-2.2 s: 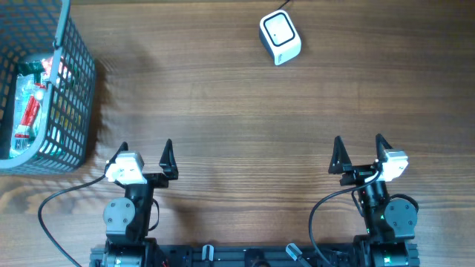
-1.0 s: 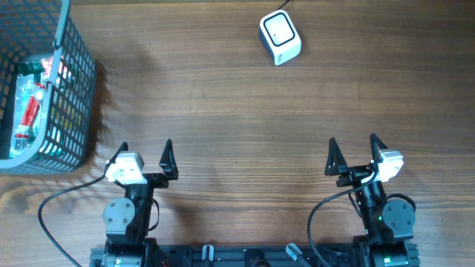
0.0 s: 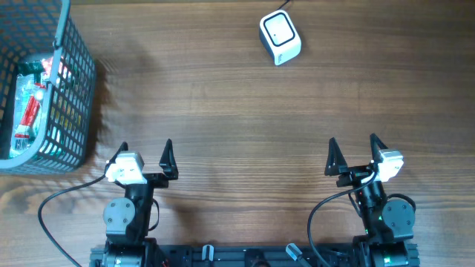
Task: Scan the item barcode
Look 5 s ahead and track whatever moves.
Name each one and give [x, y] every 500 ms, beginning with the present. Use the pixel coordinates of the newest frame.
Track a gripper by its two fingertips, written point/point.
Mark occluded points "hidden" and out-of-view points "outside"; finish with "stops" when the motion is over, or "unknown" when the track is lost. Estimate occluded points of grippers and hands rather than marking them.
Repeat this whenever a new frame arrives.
robot's left gripper: [128, 143]/[166, 141] [128, 143]/[166, 141] [128, 143]/[166, 141] [128, 143]/[166, 141] [128, 143]/[166, 141] [128, 143]/[166, 141] [128, 143]/[166, 141] [128, 143]/[166, 141] [128, 143]/[166, 141] [127, 141]/[165, 139] [100, 114]/[148, 118]

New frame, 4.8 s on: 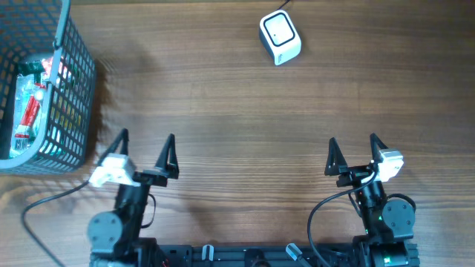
yellow oil bottle with silver cap: [64, 113] hidden [64, 113] [64, 113] [68, 113] [70, 114] [65, 108] [19, 12] [187, 58] [241, 94] [295, 131]
slim red sachet: [29, 113] hidden [29, 113] [29, 113] [36, 114] stops
robot's left gripper: [126, 129]/[167, 134] [84, 78]/[139, 74] outside/[26, 28] outside/[34, 75] [27, 107]/[64, 91] [48, 108]/[73, 97] [49, 95]/[58, 91] outside/[5, 6] [174, 50]/[186, 49] [284, 109]/[294, 110] [292, 117]/[302, 118]

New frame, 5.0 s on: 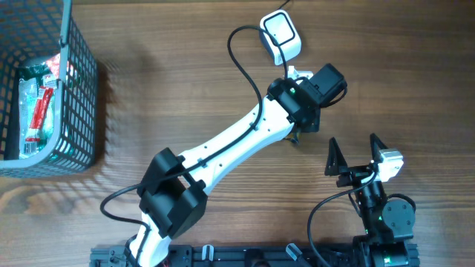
small red and white pack: [59, 67] [59, 67] [59, 67] [59, 67] hidden [59, 67] hidden hidden hidden hidden [76, 116]
robot's left gripper: [292, 117]/[302, 118] [289, 126]/[298, 127] [286, 128]/[303, 129] [279, 116]/[311, 120] [74, 15]/outside [15, 69]/[44, 41] [46, 87]/[73, 65] [53, 89]/[78, 68] [60, 79]/[70, 71] [19, 64]/[32, 53] [52, 78]/[66, 68]

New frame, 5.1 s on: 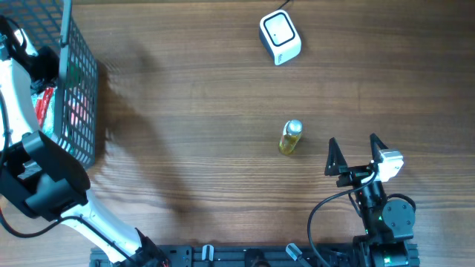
jar with green lid: [70, 78] [70, 78] [69, 79] [67, 79] [64, 79] [61, 80] [60, 80] [56, 82] [52, 85] [110, 96] [191, 110]
slim red sachet: [42, 113] [42, 113] [40, 114] [39, 115] [39, 115] [40, 115] [42, 114] [46, 115] [51, 115] [58, 113] [66, 109]
robot's left gripper: [52, 79]/[67, 68] [46, 82]/[73, 63] [59, 85]/[82, 69] [50, 94]/[75, 74] [39, 88]/[67, 67] [38, 79]/[69, 61] [41, 82]/[74, 66] [47, 91]/[74, 78] [44, 91]/[61, 84] outside/[10, 31] [167, 82]/[187, 79]

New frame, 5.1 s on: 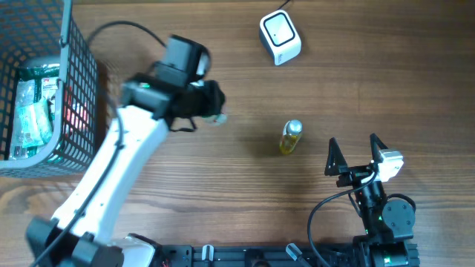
jar with green lid: [213, 113] [236, 118] [260, 123] stops
robot's left gripper: [200, 100]/[218, 99] [245, 115]/[262, 117] [243, 113]/[277, 117] [141, 10]/[189, 8] outside/[12, 47] [25, 118]/[61, 104] [32, 123]/[66, 110] [11, 114]/[50, 101] [21, 127]/[55, 110] [30, 118]/[61, 103] [39, 114]/[70, 101]

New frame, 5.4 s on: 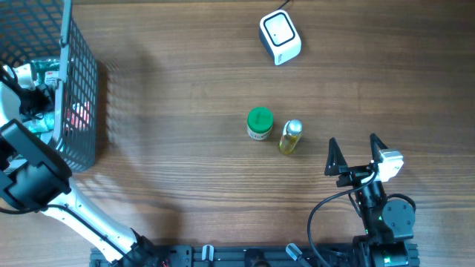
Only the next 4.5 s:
green and white plastic packet: [38, 107] [38, 106] [39, 104] [39, 103] [39, 103] [41, 100] [43, 99] [43, 98] [40, 93] [35, 86]
robot's left gripper: [42, 111]/[61, 104] [35, 111]/[68, 101] [42, 106]/[73, 96] [48, 106]/[58, 103] [37, 108]/[70, 97] [54, 101]/[83, 93] [53, 102]/[79, 97] [53, 101]/[79, 97] [58, 98]/[60, 97] outside

